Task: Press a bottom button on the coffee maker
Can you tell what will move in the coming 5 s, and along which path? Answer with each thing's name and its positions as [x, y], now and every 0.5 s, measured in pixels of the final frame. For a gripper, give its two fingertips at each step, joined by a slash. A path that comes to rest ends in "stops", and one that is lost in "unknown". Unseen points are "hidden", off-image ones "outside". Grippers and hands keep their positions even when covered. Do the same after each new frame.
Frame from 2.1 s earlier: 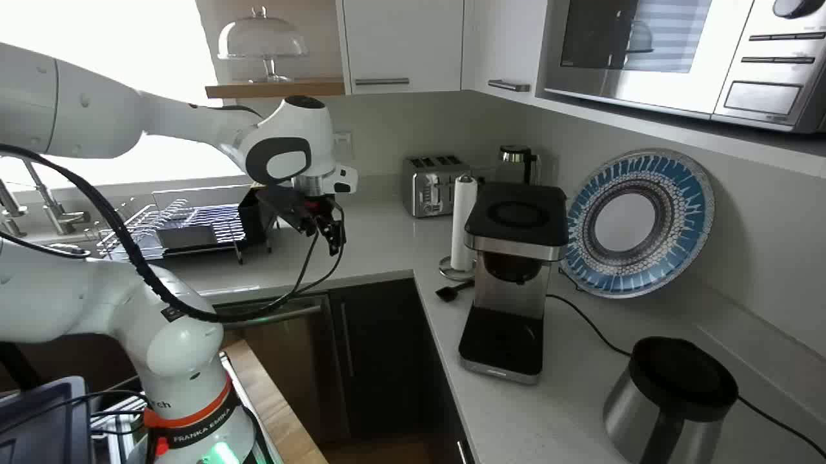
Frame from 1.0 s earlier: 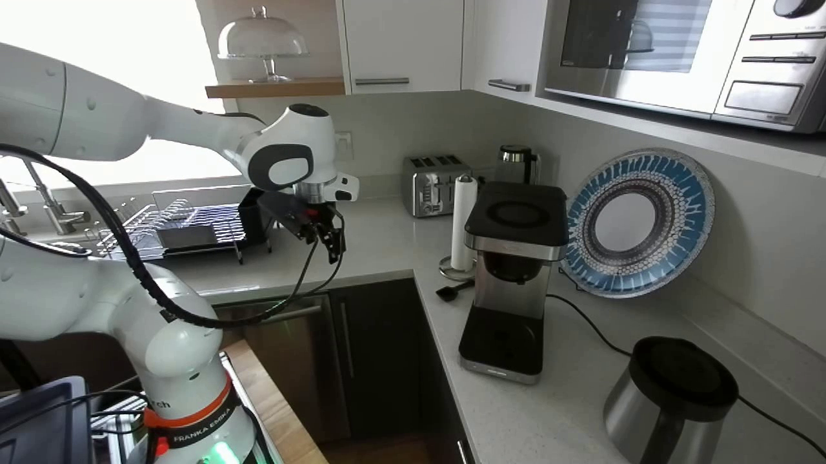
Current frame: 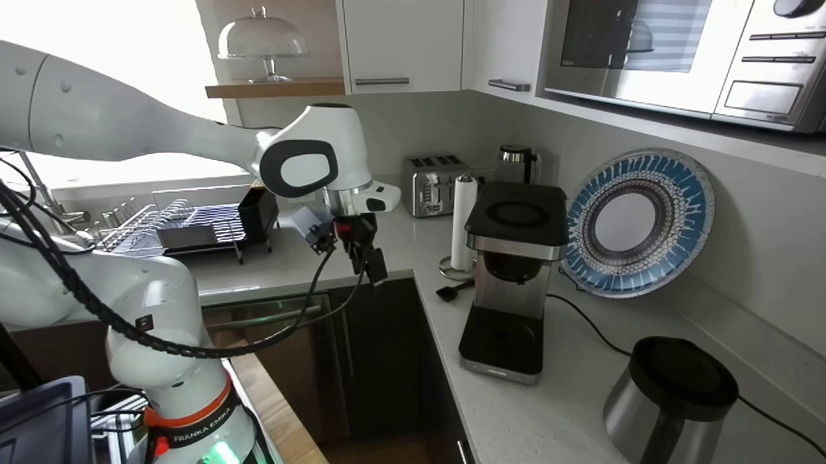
gripper: [379, 293]/[361, 275] [381, 333]/[371, 296] [398, 350]/[395, 304] [409, 358]/[407, 310] [399, 352]/[398, 304] [406, 361]/[404, 313] [429, 380]/[428, 334] [429, 373]/[429, 328] [441, 377]/[440, 336] [452, 377]/[452, 361] [457, 374]/[457, 373]

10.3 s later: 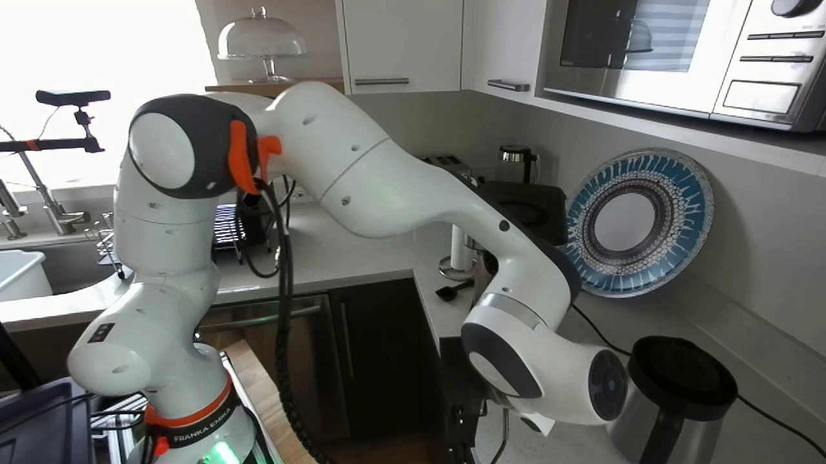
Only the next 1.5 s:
gripper: [449, 380]/[448, 365] [425, 379]/[410, 339] [396, 352]/[370, 321] [401, 301]/[371, 287]

